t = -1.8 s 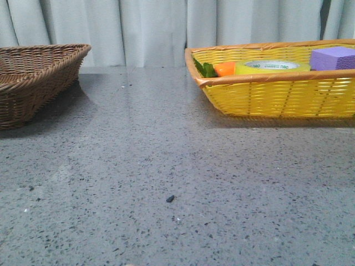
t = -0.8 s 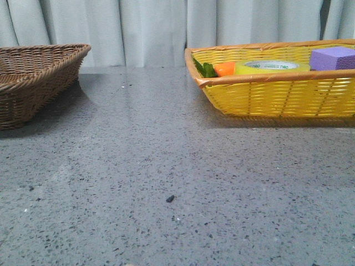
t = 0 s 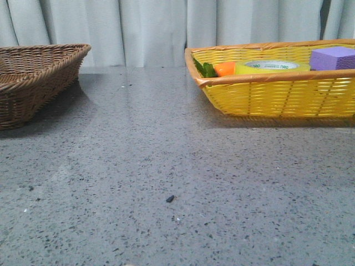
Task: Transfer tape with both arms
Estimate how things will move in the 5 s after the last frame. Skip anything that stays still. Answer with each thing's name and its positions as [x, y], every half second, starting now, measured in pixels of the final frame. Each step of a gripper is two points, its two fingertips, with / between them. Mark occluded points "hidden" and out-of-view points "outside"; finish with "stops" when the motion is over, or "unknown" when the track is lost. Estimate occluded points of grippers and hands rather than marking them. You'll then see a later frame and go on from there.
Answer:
yellow tape roll: [272, 79] [272, 79] [272, 79] [272, 79] [272, 79] [272, 79] [272, 79] [272, 79] [273, 79] [280, 76] [231, 38]
right gripper: outside outside outside outside outside outside outside [254, 22]/[292, 23] [244, 67]/[270, 65] [244, 82]/[258, 79] [192, 42]/[204, 38]

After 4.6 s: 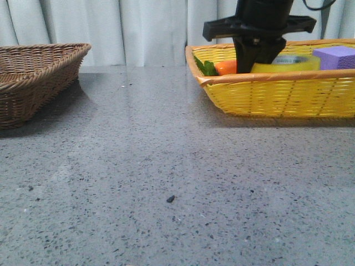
yellow tape roll: [282, 74] [219, 30] [154, 47] [129, 91] [129, 105] [128, 106] stops
left gripper: outside outside outside outside outside outside outside outside [120, 48]/[89, 43] [150, 87]/[121, 79] [162, 98]/[134, 92]
right gripper: [246, 81]/[257, 78] [178, 32]/[191, 28] [110, 52]/[125, 48] [86, 102]/[102, 95] [84, 115]/[105, 106] [79, 111]/[108, 101] outside outside outside outside outside

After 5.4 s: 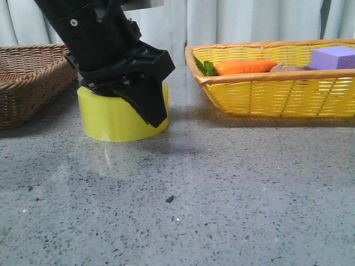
yellow tape roll: [124, 110] [116, 111] [112, 34] hidden hidden [1, 69] [1, 79] stops
left gripper: [159, 125]/[136, 115] [155, 123]/[141, 116] [148, 44]/[135, 39] outside outside [19, 77]/[6, 74] [21, 77]/[4, 75] outside outside outside outside

